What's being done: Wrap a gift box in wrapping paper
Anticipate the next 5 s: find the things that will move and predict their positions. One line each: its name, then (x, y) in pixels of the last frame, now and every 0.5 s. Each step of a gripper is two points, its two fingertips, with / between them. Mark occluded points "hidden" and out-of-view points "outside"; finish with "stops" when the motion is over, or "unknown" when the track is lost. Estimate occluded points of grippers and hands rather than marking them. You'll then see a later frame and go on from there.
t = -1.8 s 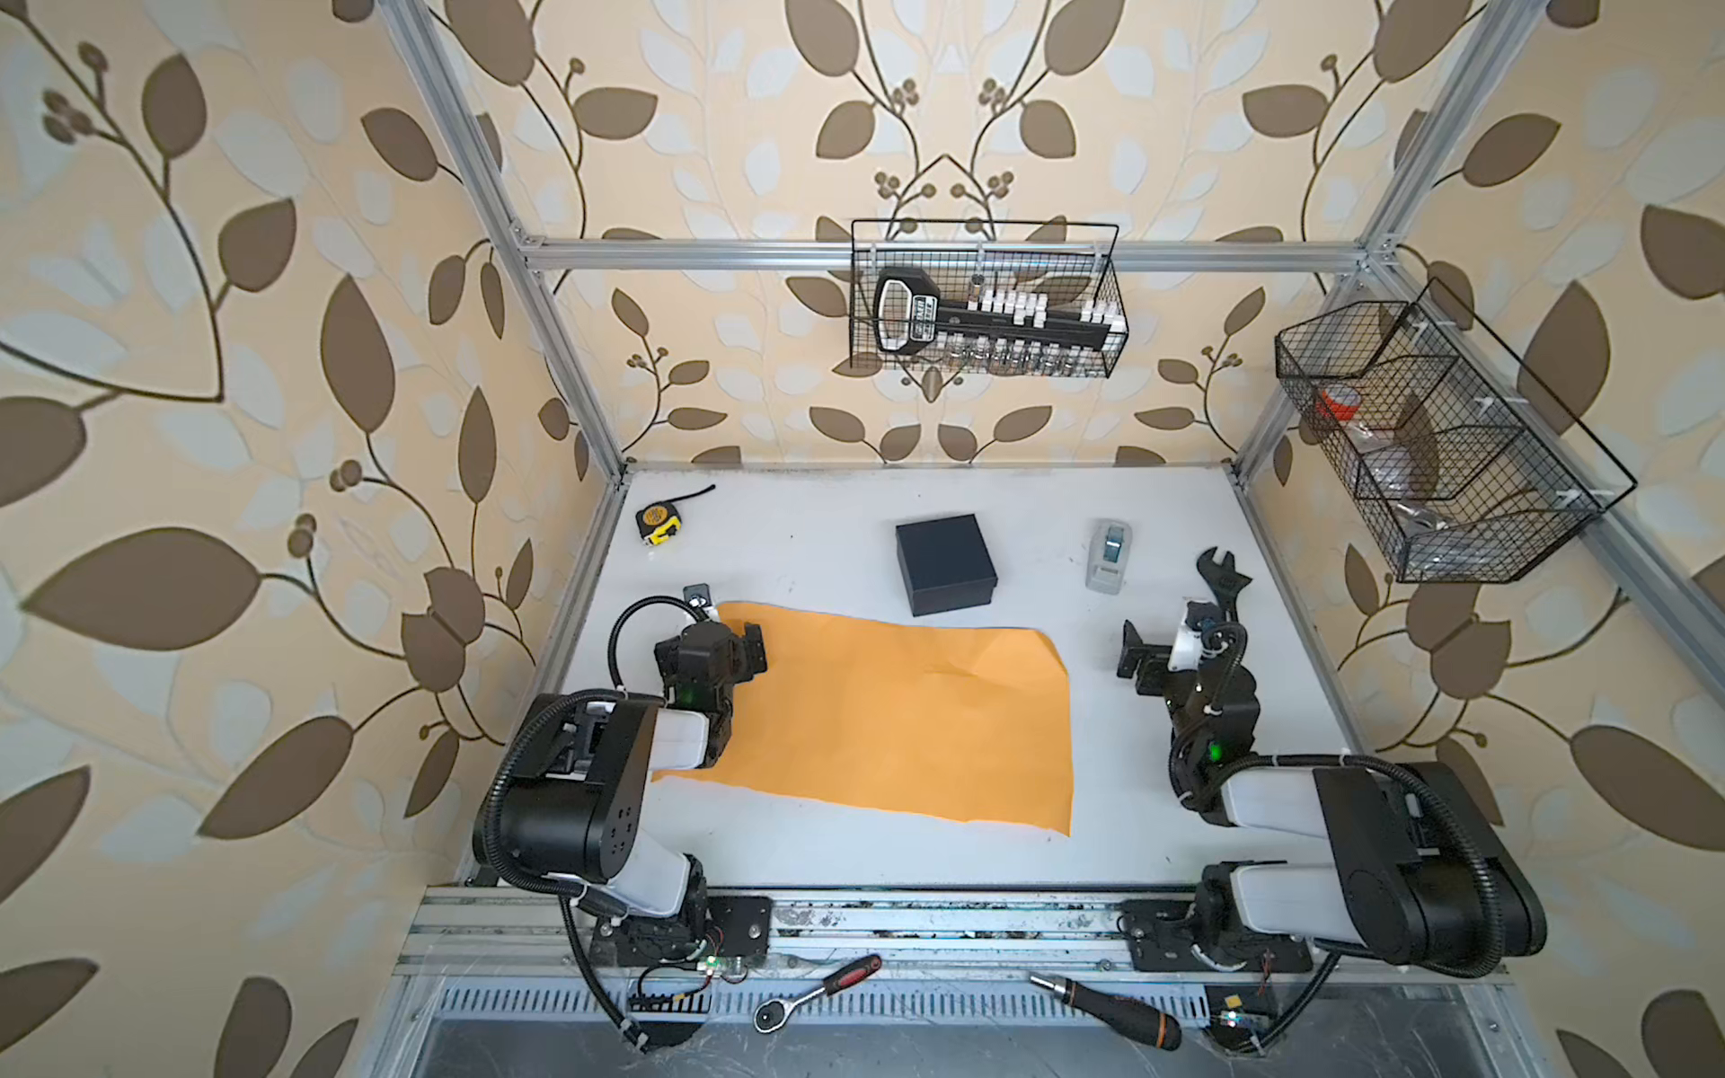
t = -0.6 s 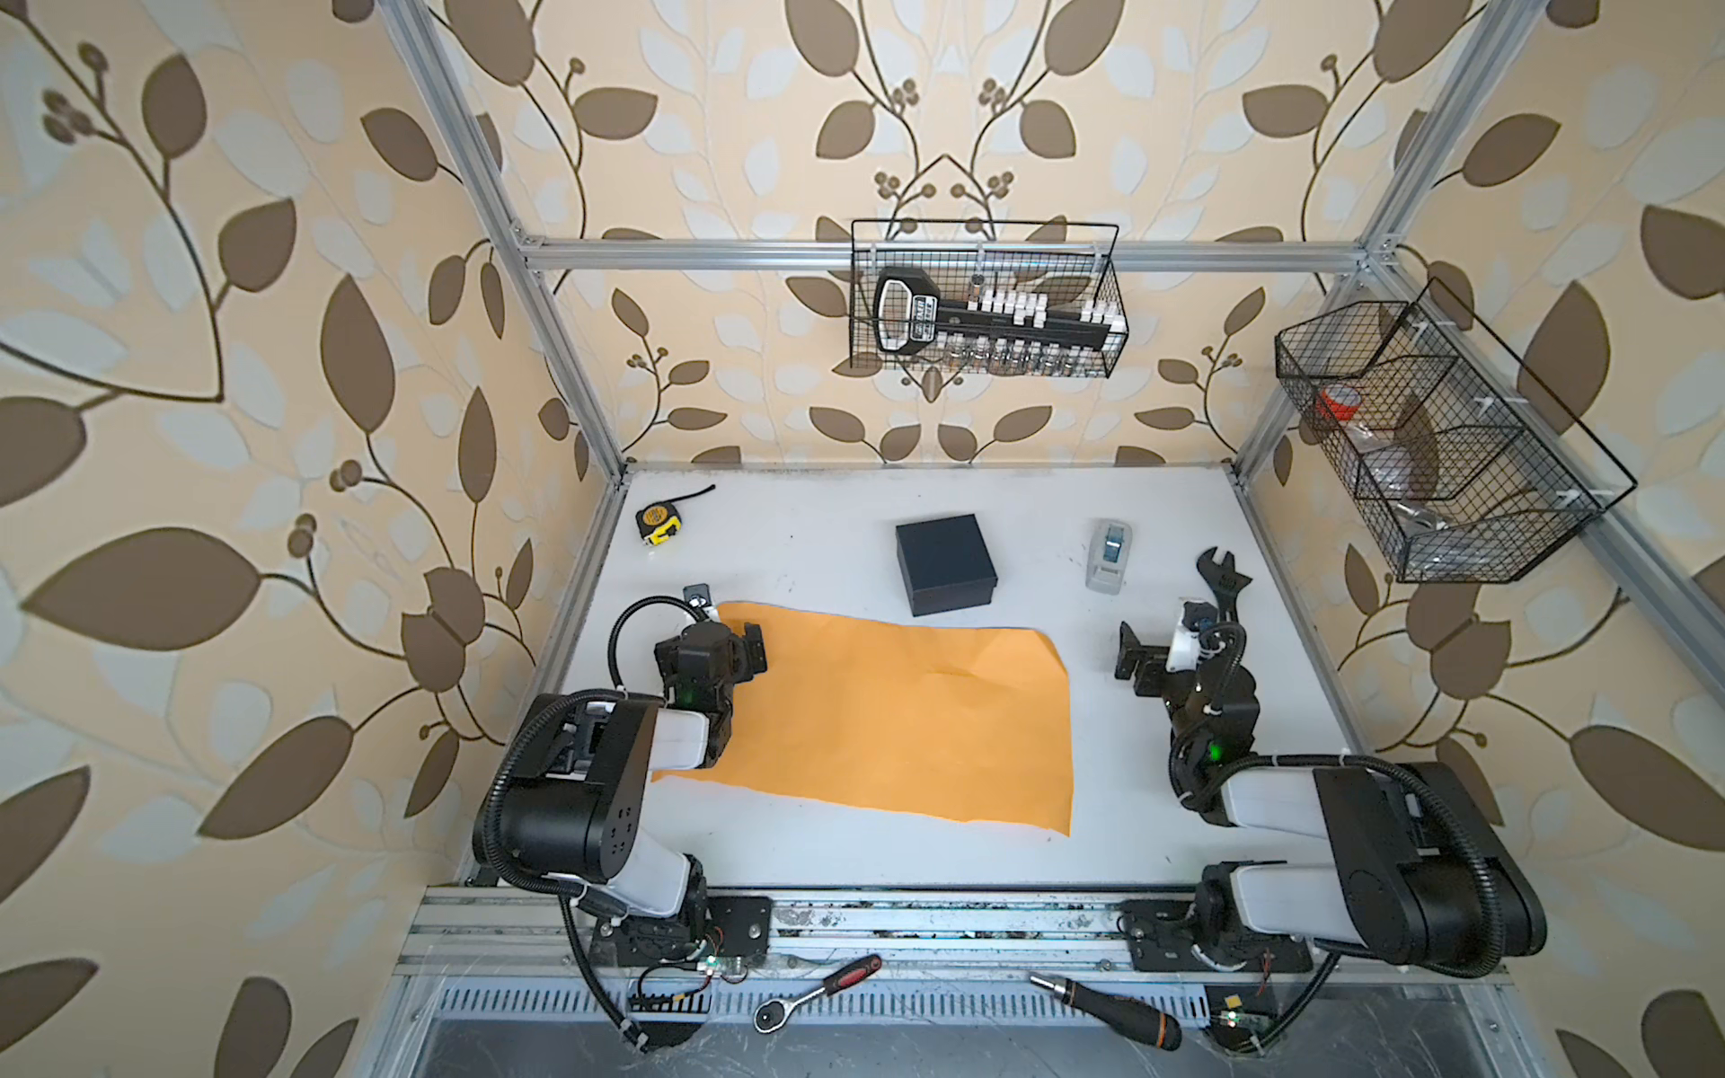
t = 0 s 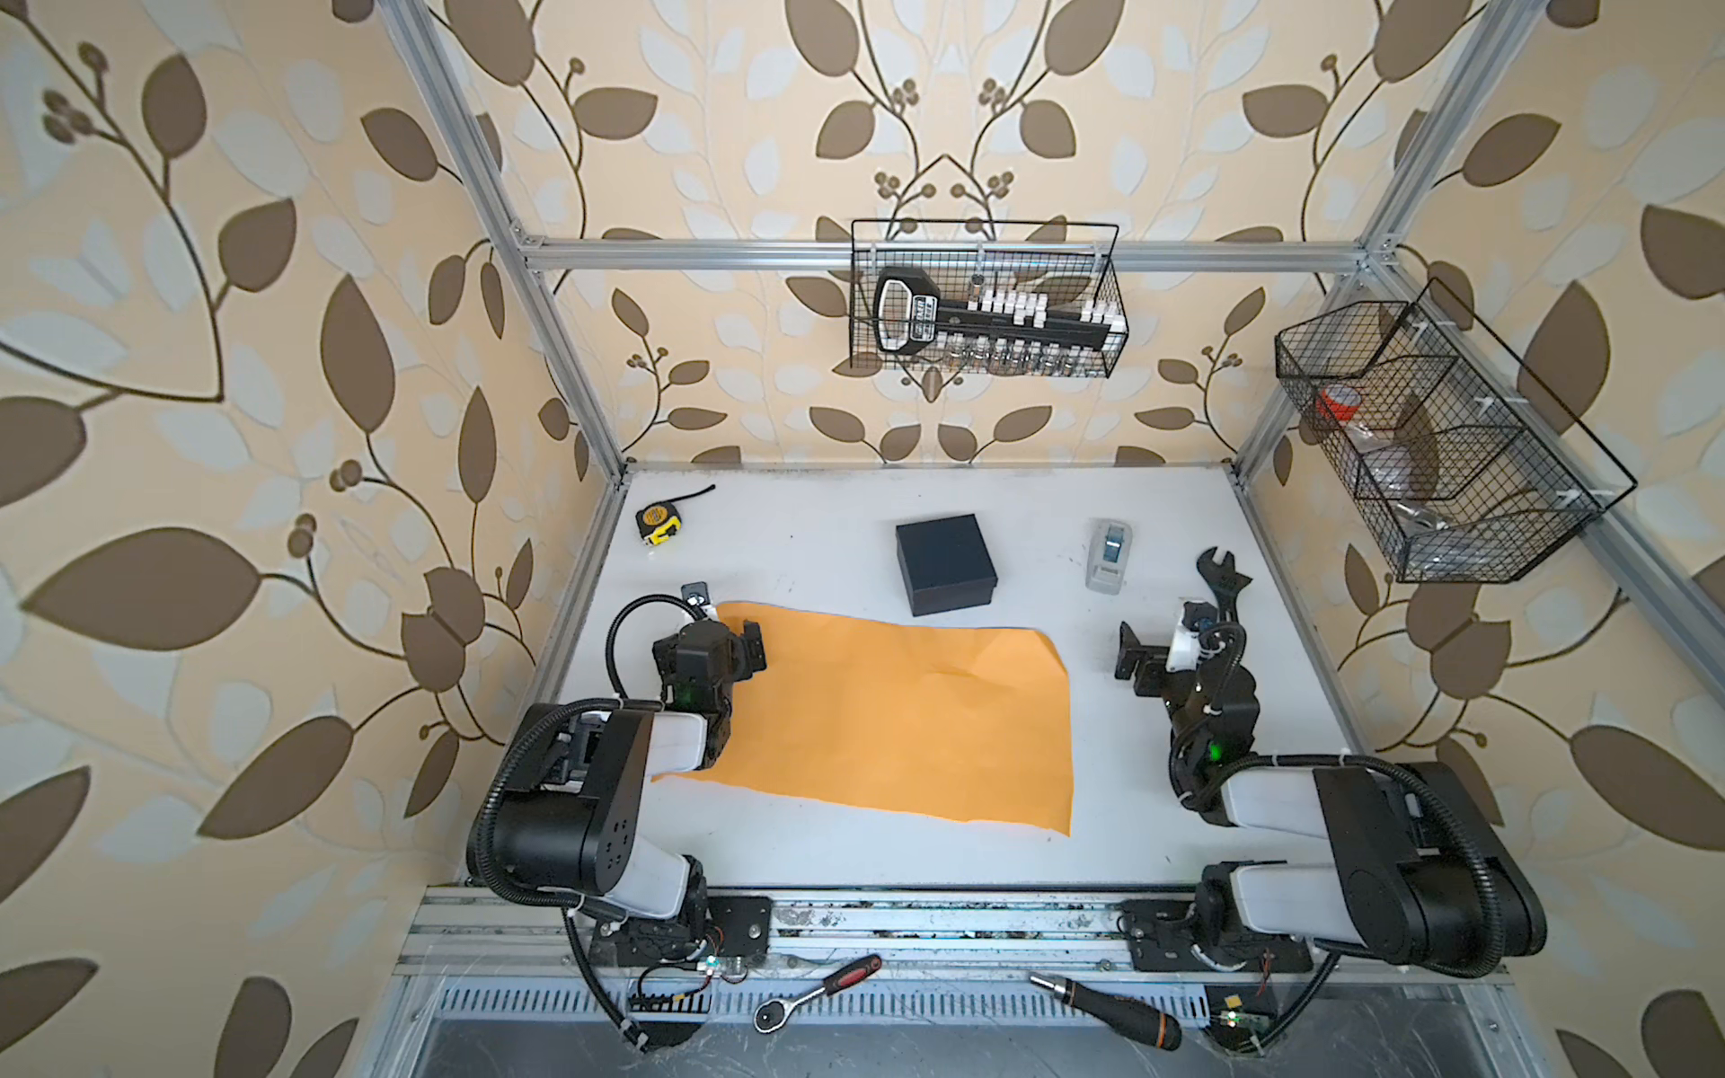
dark blue gift box: (946, 563) (946, 563) (946, 563) (946, 563) (946, 563) (946, 563) (937, 565) (924, 575) (890, 641) (879, 664) (869, 687)
robot's left gripper: (680, 637)/(744, 626) (680, 638)/(745, 627) (680, 638)/(745, 626) (645, 581)/(711, 548) (832, 586)/(881, 558) (884, 584)/(920, 557) (904, 573)/(930, 553) (888, 568)/(916, 547) (838, 649)/(872, 627) (817, 698)/(856, 679) (814, 697)/(857, 676)
robot's right gripper: (1124, 625)/(1192, 627) (1124, 625)/(1192, 627) (1124, 625)/(1192, 627) (1207, 567)/(1274, 597) (1025, 542)/(1070, 558) (973, 542)/(1006, 559) (955, 553)/(981, 566) (940, 556)/(967, 567) (895, 655)/(928, 659) (872, 709)/(906, 709) (924, 683)/(965, 687)

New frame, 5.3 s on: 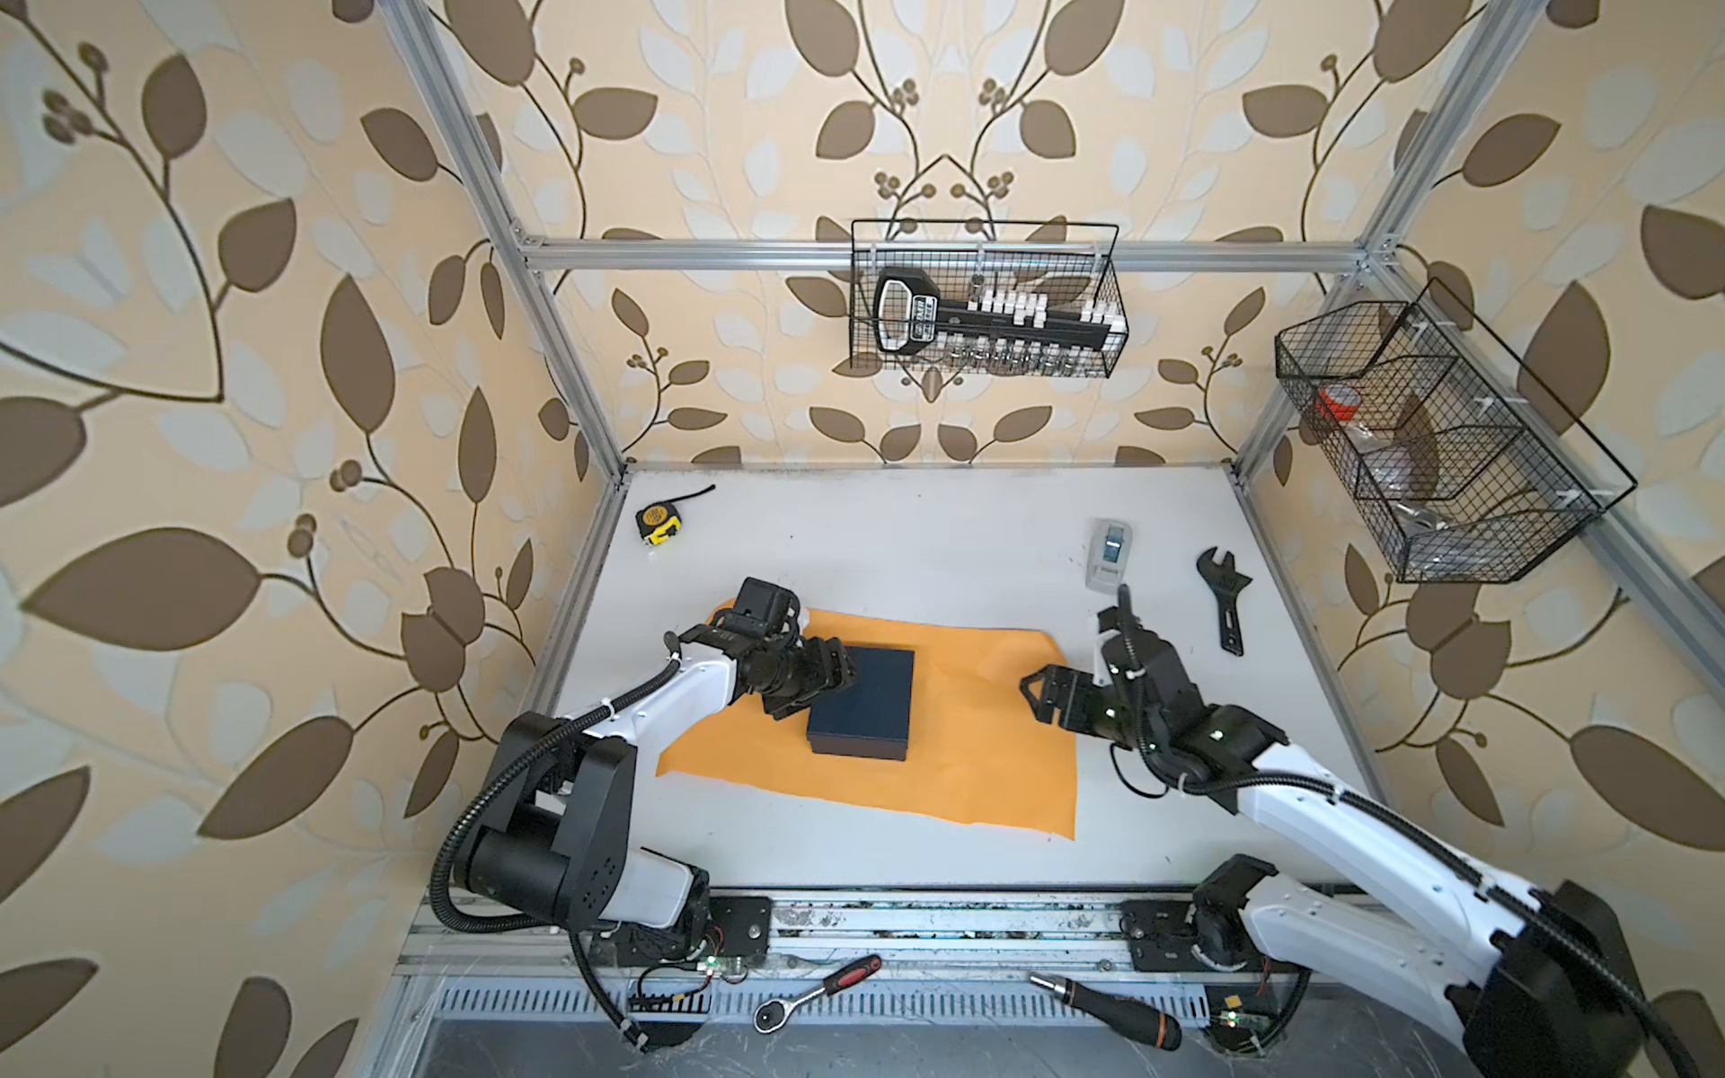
dark blue gift box: (862, 701) (864, 701) (865, 701) (867, 700) (870, 698) (874, 696) (892, 694) (914, 686) stops
robot's left gripper: (819, 698)/(861, 677) (824, 696)/(866, 675) (824, 697)/(866, 676) (828, 695)/(868, 675) (830, 693)/(869, 673) (831, 693)/(869, 674) (838, 695)/(875, 675) (866, 683)/(902, 663) (873, 682)/(908, 660) (832, 676)/(875, 649) (853, 677)/(887, 645)
robot's right gripper: (1023, 684)/(1075, 697) (1059, 729)/(1105, 753) (1032, 701)/(1070, 721) (1015, 694)/(1045, 711) (1025, 729)/(1050, 743) (1048, 727)/(1049, 728) (1052, 655)/(1053, 656) (1023, 652)/(1024, 652) (940, 665)/(941, 666) (910, 676)/(922, 680) (897, 680)/(917, 686)

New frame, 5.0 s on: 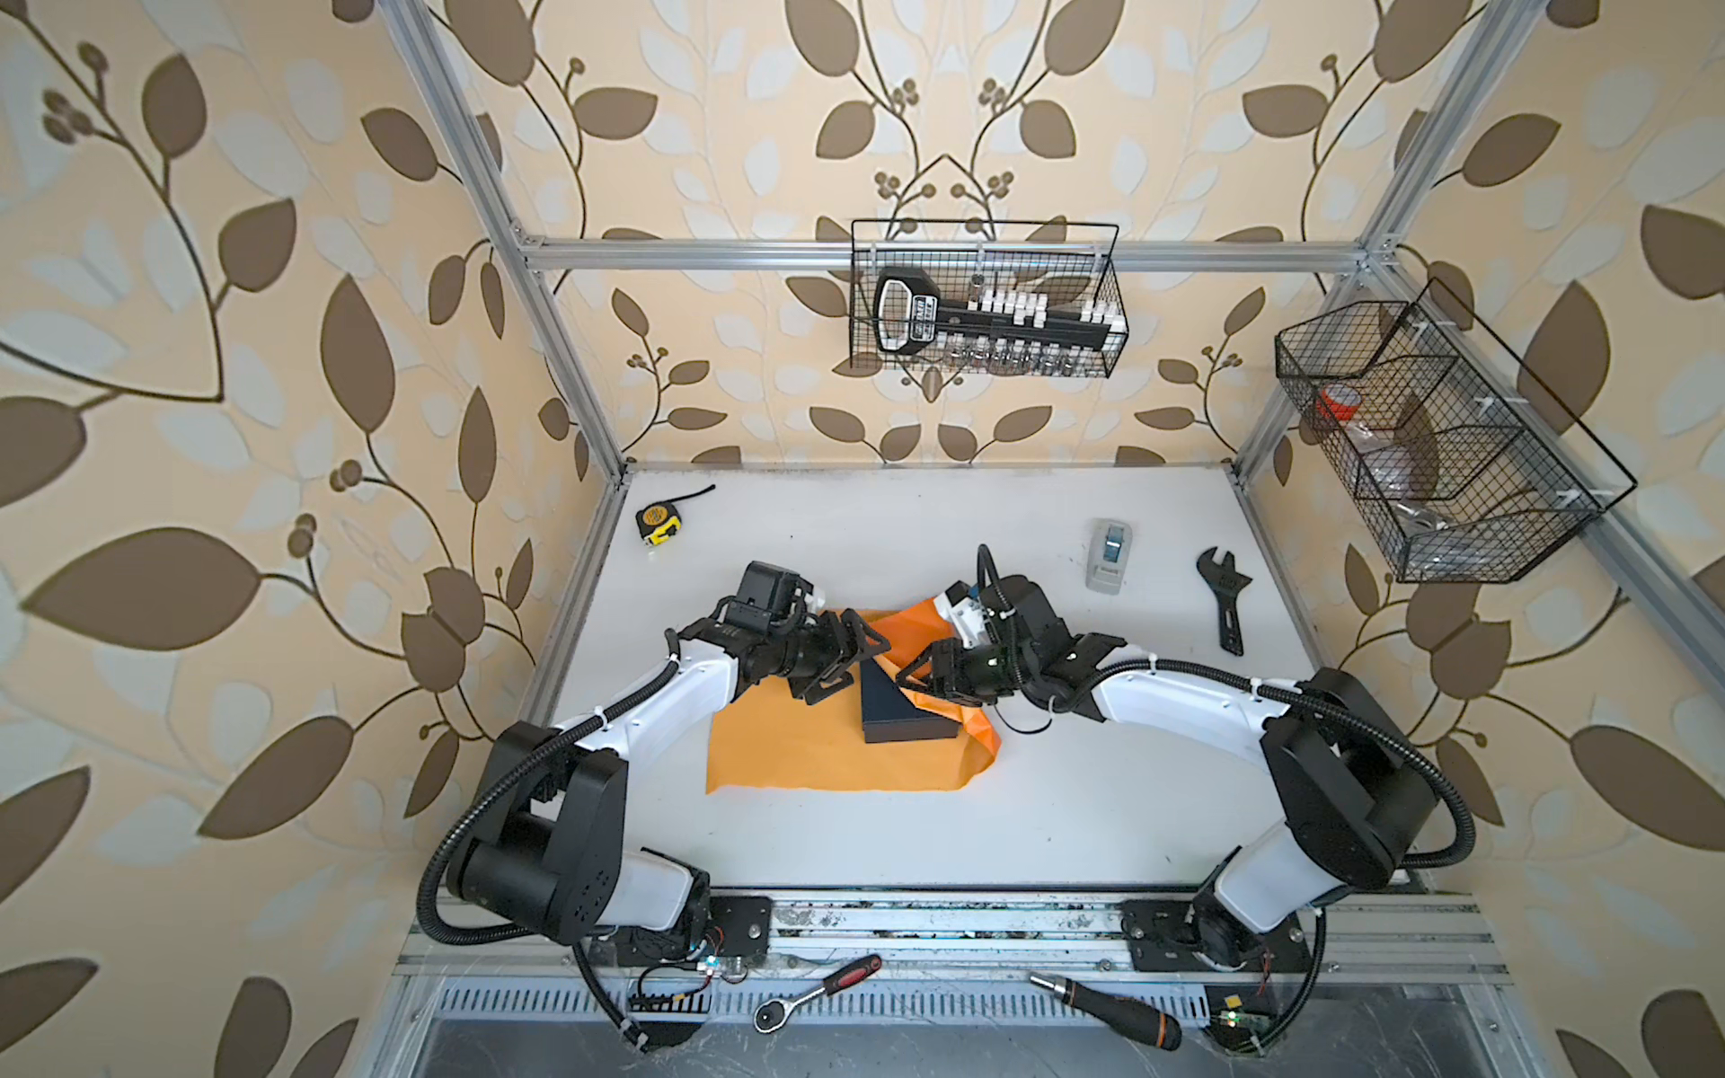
dark blue gift box: (911, 685) (912, 685) (914, 685) (914, 685) (914, 685) (917, 685) (932, 682) (944, 679) stops
orange wrapping paper: (862, 698) (864, 697) (868, 695) (872, 695) (870, 694) (878, 693) stops
robot's left gripper: (853, 677)/(887, 645) (863, 676)/(884, 656) (866, 672)/(877, 661) (863, 673)/(874, 664) (826, 668)/(853, 646) (843, 719)/(863, 704) (870, 702)/(890, 688) (881, 694)/(901, 680) stops
robot's right gripper: (897, 680)/(917, 686) (893, 680)/(916, 687) (911, 660)/(942, 669) (1008, 668)/(1038, 678) (1002, 700)/(1030, 707) (999, 714)/(1024, 720) (990, 692)/(1012, 698) (997, 682)/(1021, 688) (991, 675)/(1019, 681) (983, 679)/(1010, 689) (970, 704)/(1003, 715)

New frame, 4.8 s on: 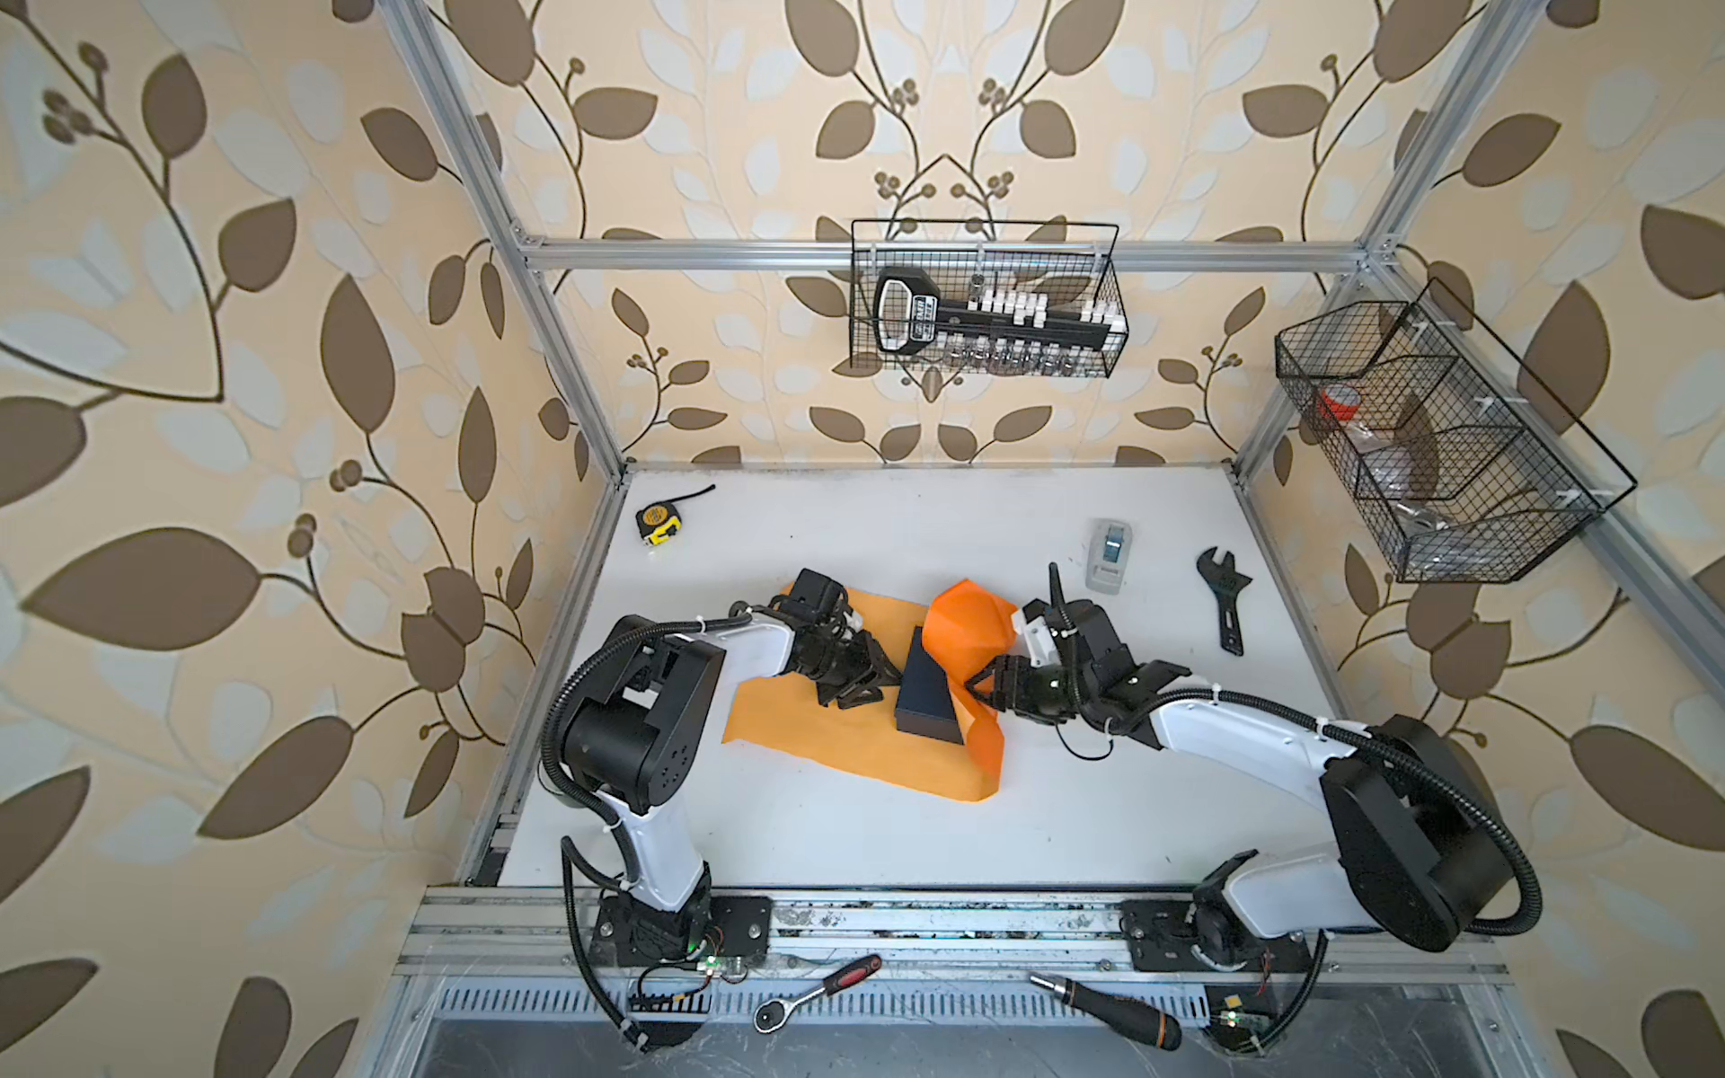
orange wrapping paper: (887, 687) (892, 690) (908, 706) (905, 721) stops
robot's left gripper: (885, 696)/(905, 682) (886, 699)/(906, 684) (901, 725)/(921, 710) (890, 718)/(925, 694) stops
robot's right gripper: (966, 688)/(997, 698) (971, 706)/(1005, 719) (971, 676)/(1007, 686) (970, 671)/(1004, 677) (968, 683)/(1004, 689) (978, 679)/(1020, 685) (1042, 712)/(1084, 716) (1048, 746)/(1079, 741) (1044, 758)/(1076, 751) (1053, 772)/(1081, 770) (1051, 773)/(1077, 779)

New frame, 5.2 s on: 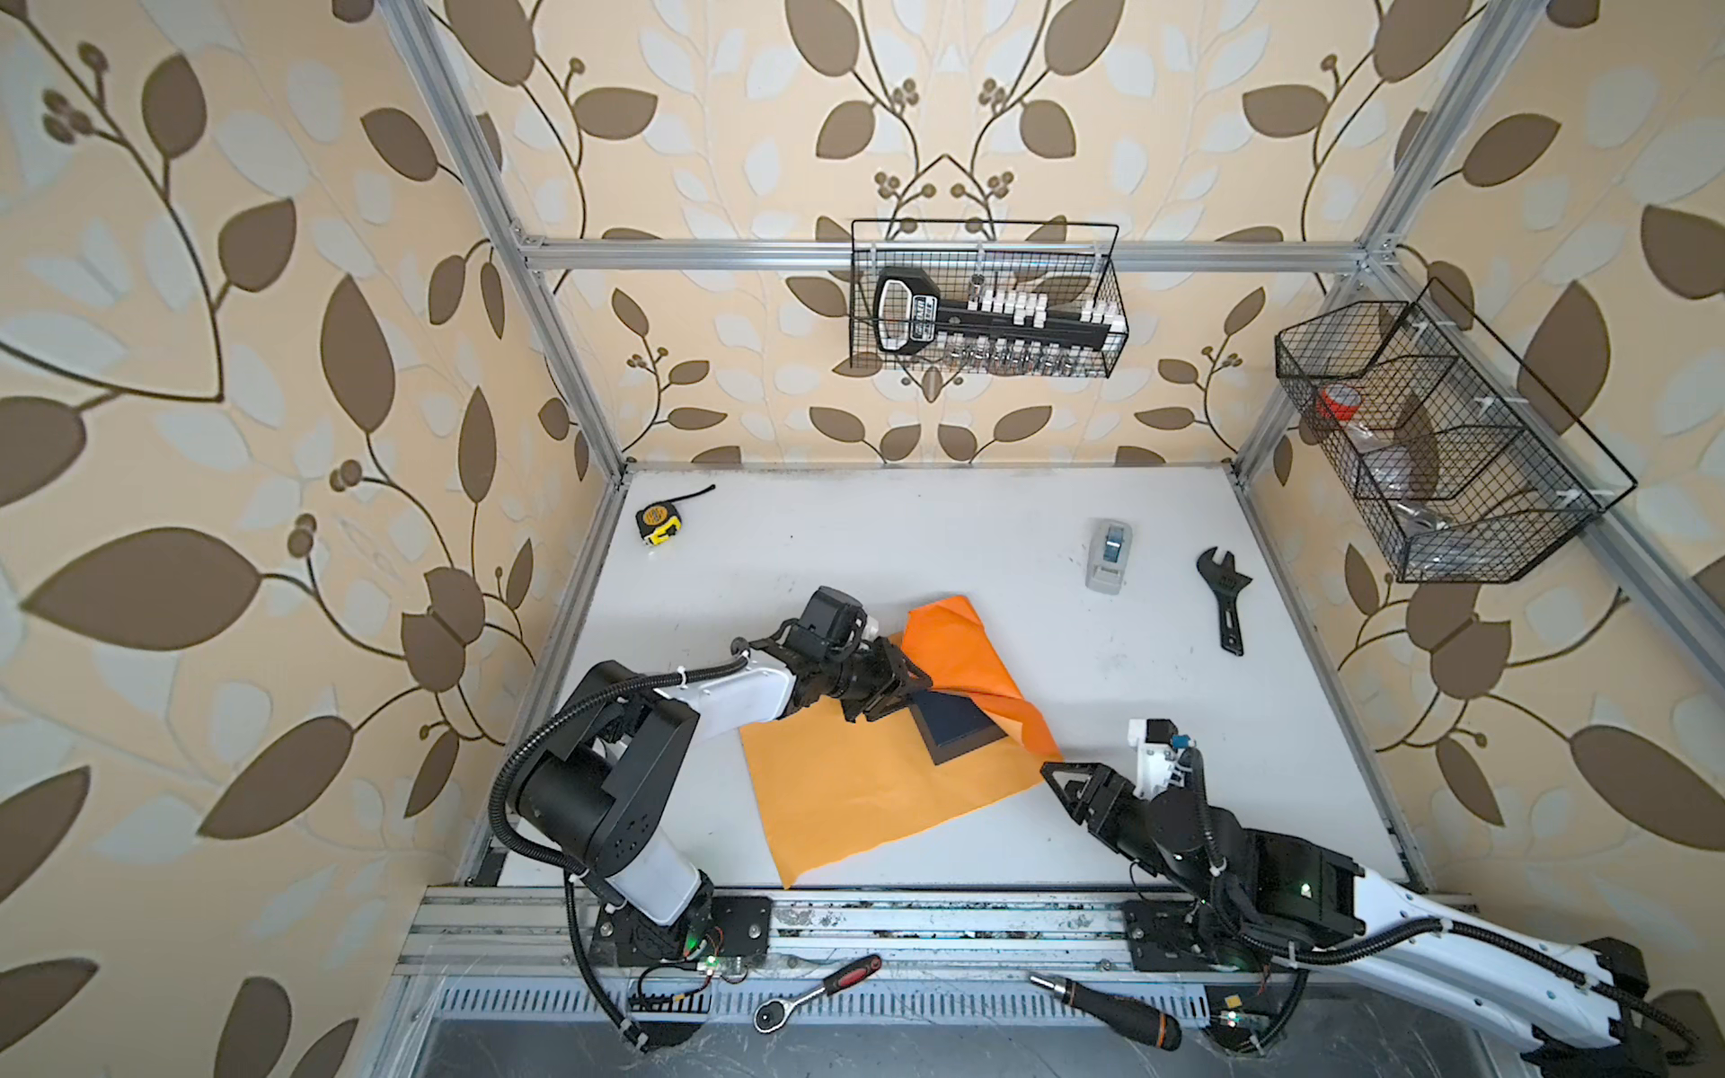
orange wrapping paper: (903, 730) (903, 730) (903, 730) (903, 730) (905, 730) (908, 730) (910, 730) (899, 718) (884, 703) stops
robot's left gripper: (913, 701)/(931, 684) (915, 700)/(932, 683) (915, 700)/(932, 683) (915, 700)/(932, 684) (916, 700)/(933, 683) (925, 699)/(939, 686) (927, 700)/(941, 686) (925, 698)/(939, 685) (887, 675)/(905, 658) (871, 699)/(901, 672) (877, 687)/(906, 663)
robot's right gripper: (1045, 770)/(1067, 788) (1047, 741)/(1047, 774) (1063, 726)/(1058, 754) (1041, 731)/(1040, 753) (1042, 744)/(1042, 745) (1040, 753)/(1040, 767) (1041, 750)/(1056, 758) (1015, 688)/(1056, 700) (973, 709)/(1007, 714) (960, 706)/(992, 712) (954, 690)/(988, 697)

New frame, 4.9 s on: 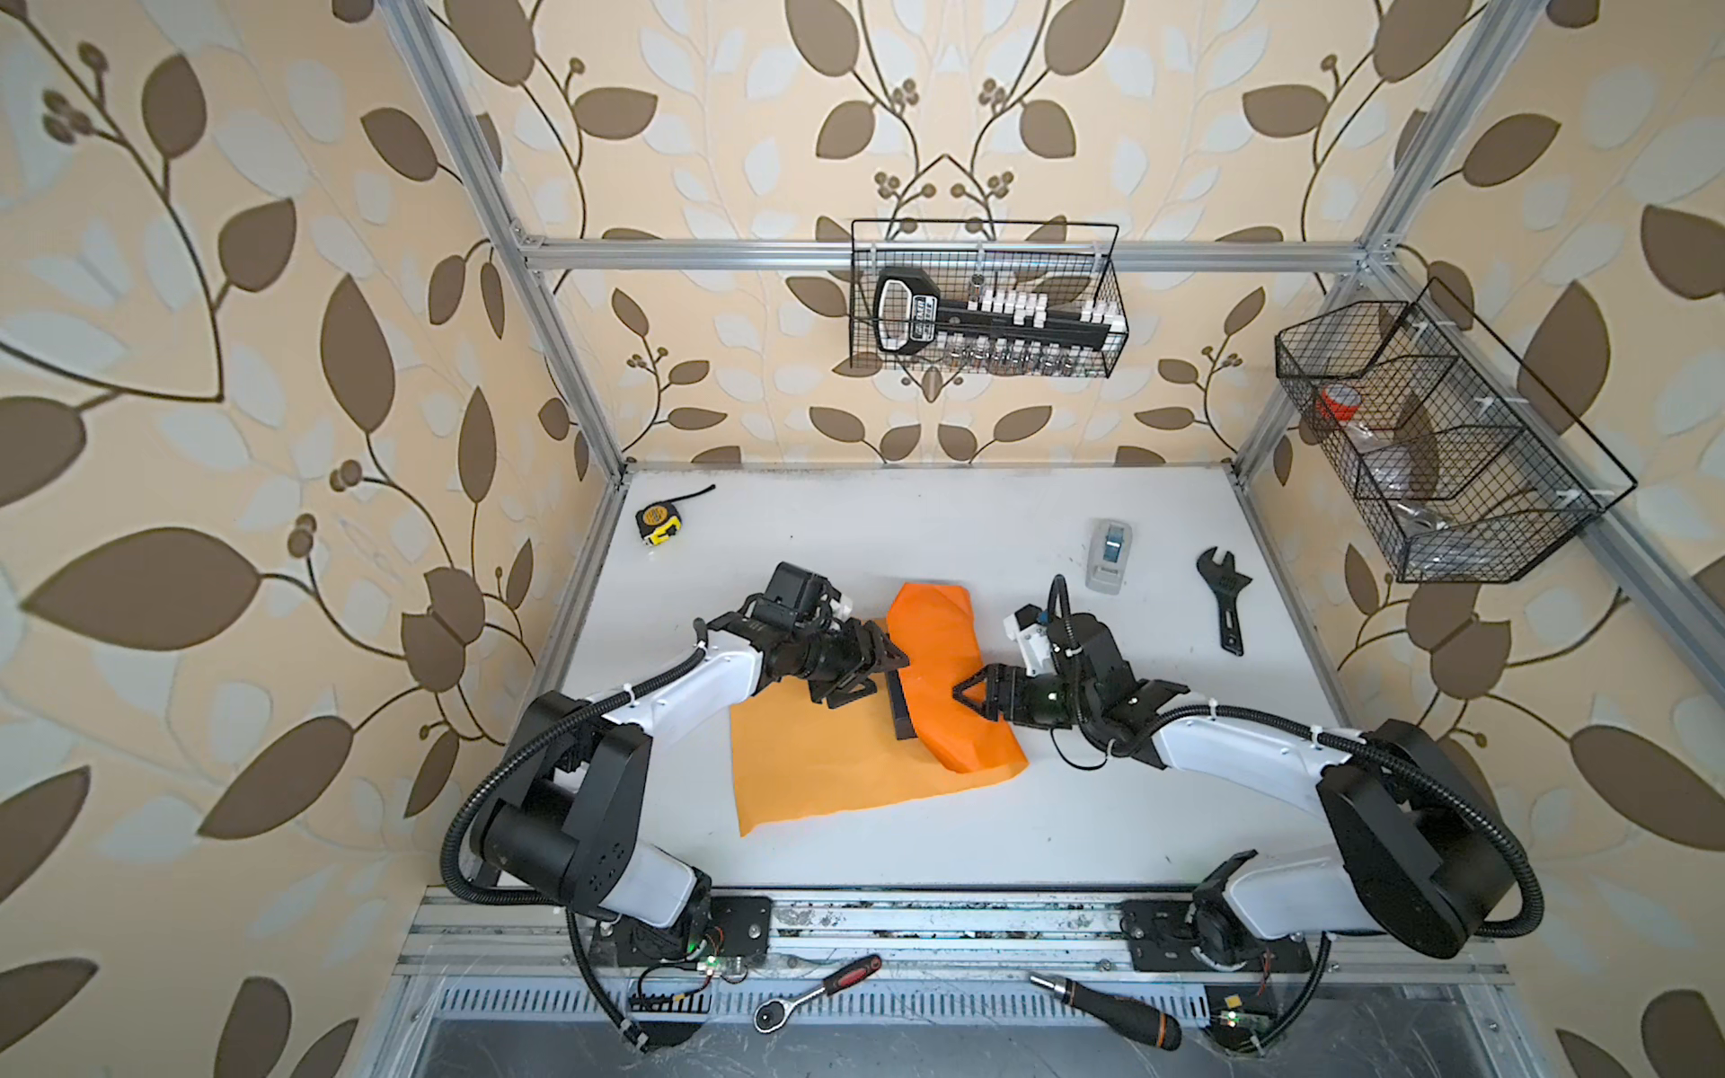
robot's left gripper: (876, 686)/(906, 661) (889, 684)/(916, 664) (902, 676)/(904, 674) (894, 669)/(895, 668) (871, 683)/(873, 682) (868, 687)/(869, 686) (860, 690)/(871, 683) (809, 711)/(842, 688) (712, 763)/(763, 711) (715, 723)/(755, 673) (745, 695)/(771, 657)

